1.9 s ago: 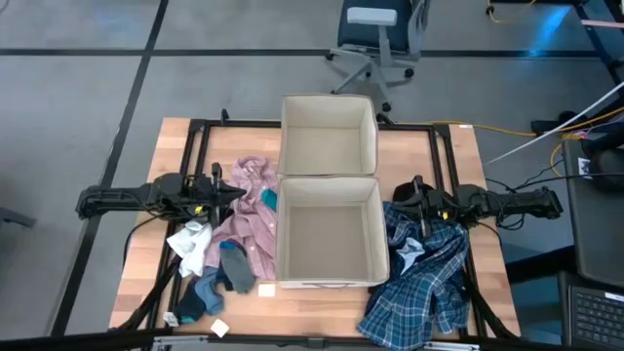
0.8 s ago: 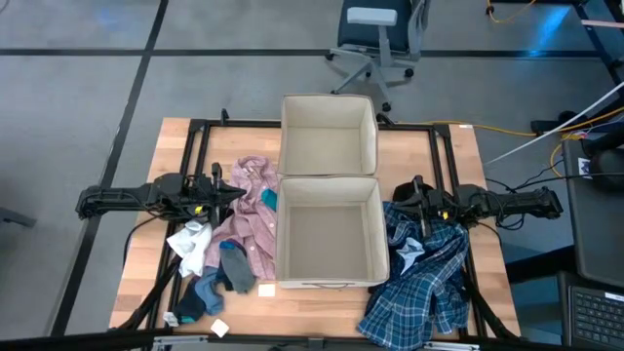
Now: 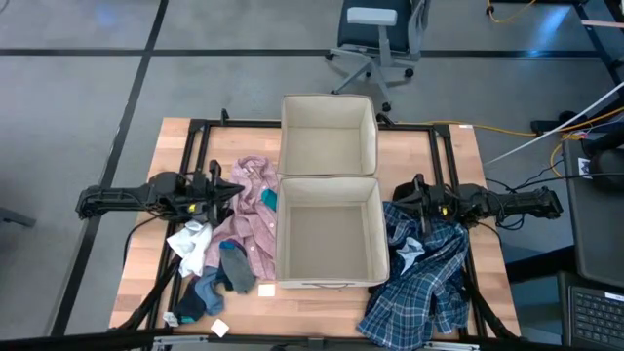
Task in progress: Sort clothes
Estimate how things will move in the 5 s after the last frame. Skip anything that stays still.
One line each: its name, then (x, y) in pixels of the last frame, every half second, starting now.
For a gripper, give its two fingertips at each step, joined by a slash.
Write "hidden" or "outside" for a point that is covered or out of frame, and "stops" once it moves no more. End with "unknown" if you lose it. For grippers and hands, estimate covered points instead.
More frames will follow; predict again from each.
black striped sock: (221, 214) (221, 214) (221, 214) (221, 214) (221, 214) (221, 214) (221, 214) (222, 212) (223, 210) (268, 172) (302, 183)
robot's left gripper: (245, 188)/(245, 188) (242, 181)/(242, 181) (251, 178)/(251, 178) (238, 200)/(238, 200) (226, 209)/(227, 209) (217, 207)/(221, 214) (213, 212)/(215, 218) (220, 215)/(220, 215) (225, 192)/(225, 192) (259, 167)/(259, 167) (296, 179)/(296, 179)
robot's right gripper: (392, 204)/(392, 203) (392, 194)/(392, 194) stops

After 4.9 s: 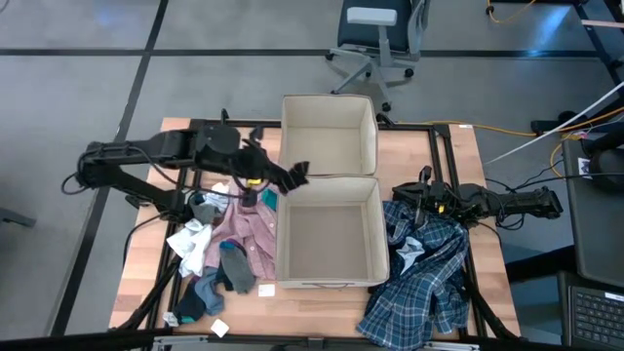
black striped sock: (294, 177) (315, 193) (318, 205) (318, 215) stops
robot's left gripper: (287, 173)/(287, 173) (311, 188)/(311, 188) (314, 192)/(314, 197) (290, 187)/(289, 198) (240, 180)/(243, 189) (221, 186)/(227, 194) (232, 176)/(237, 184) (220, 178)/(226, 185) (216, 188)/(221, 196) (219, 189)/(224, 196) (220, 194)/(222, 196)

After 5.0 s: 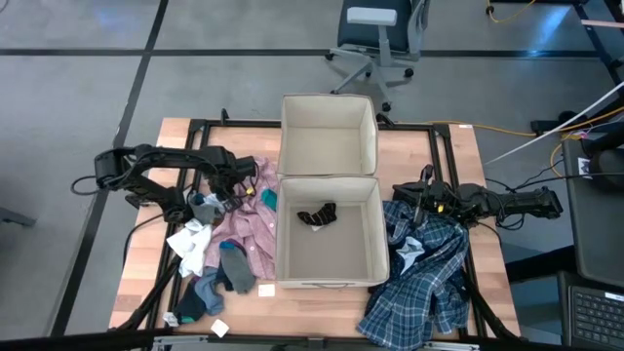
white striped sock: (215, 200) (218, 191) (242, 167) (271, 166) (297, 188) (306, 198) (306, 209) stops
robot's left gripper: (220, 194)/(221, 196) (225, 178)/(226, 179) (239, 151)/(239, 151) (264, 148)/(264, 149) (296, 173)/(296, 174) (303, 182)/(303, 184) (288, 176)/(288, 189) (241, 184)/(245, 195) (212, 210)/(219, 219) (205, 231)/(213, 239) (203, 239)/(211, 247)

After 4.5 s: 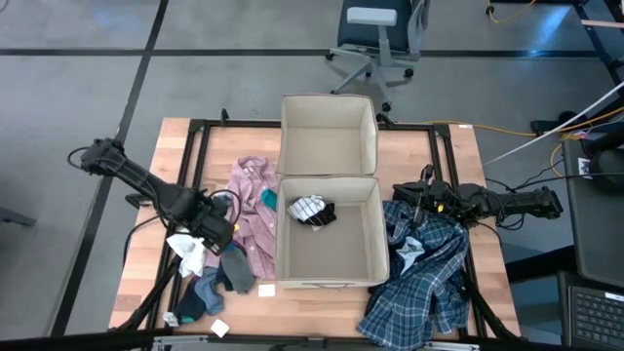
white sock: (196, 251) (196, 251) (197, 252) (202, 249) (229, 229) (262, 203) (289, 168) (307, 186) (309, 200) (311, 208) (317, 231)
robot's left gripper: (205, 231)/(213, 239) (203, 239)/(211, 247) (205, 243)/(207, 247) (210, 245)/(210, 245) (227, 224)/(227, 225) (257, 195)/(257, 195) (282, 161)/(282, 162) (309, 178)/(309, 179) (309, 195)/(309, 196) (309, 192)/(309, 198) (290, 185)/(292, 200)

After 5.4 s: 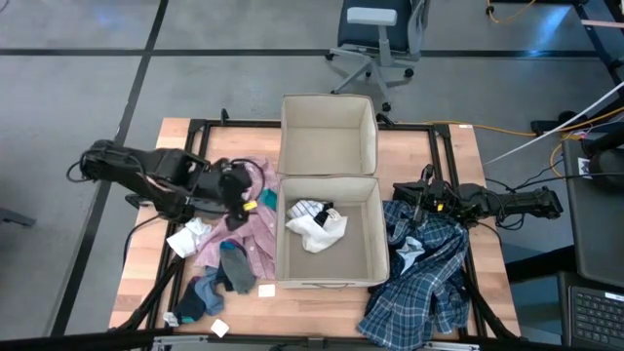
white sock: (188, 237) (188, 237) (188, 237) (188, 237) (188, 237) (188, 237) (188, 237) (188, 237) (191, 232) (212, 219) (243, 200)
robot's left gripper: (247, 191)/(251, 204) (220, 199)/(227, 211) (203, 213)/(211, 224) (200, 221)/(205, 233) (201, 225)/(205, 236) (198, 228)/(200, 239) (200, 228)/(201, 239) (198, 228)/(198, 230) (204, 218)/(204, 219) (220, 198)/(221, 199) (243, 181)/(244, 182)

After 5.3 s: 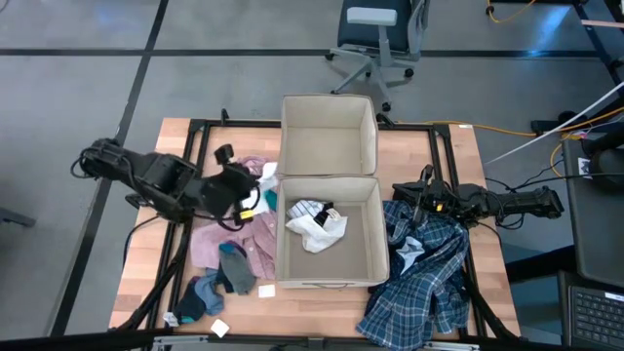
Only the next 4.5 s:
white sock: (261, 189) (292, 183) (306, 192) (308, 205) (312, 215) stops
robot's left gripper: (263, 177)/(263, 178) (289, 161)/(290, 163) (313, 183)/(313, 184) (317, 196)/(317, 198) (308, 188)/(309, 203) (247, 169)/(254, 183) (233, 188)/(241, 199) (255, 197)/(262, 208) (265, 195)/(270, 206) (269, 195)/(271, 200)

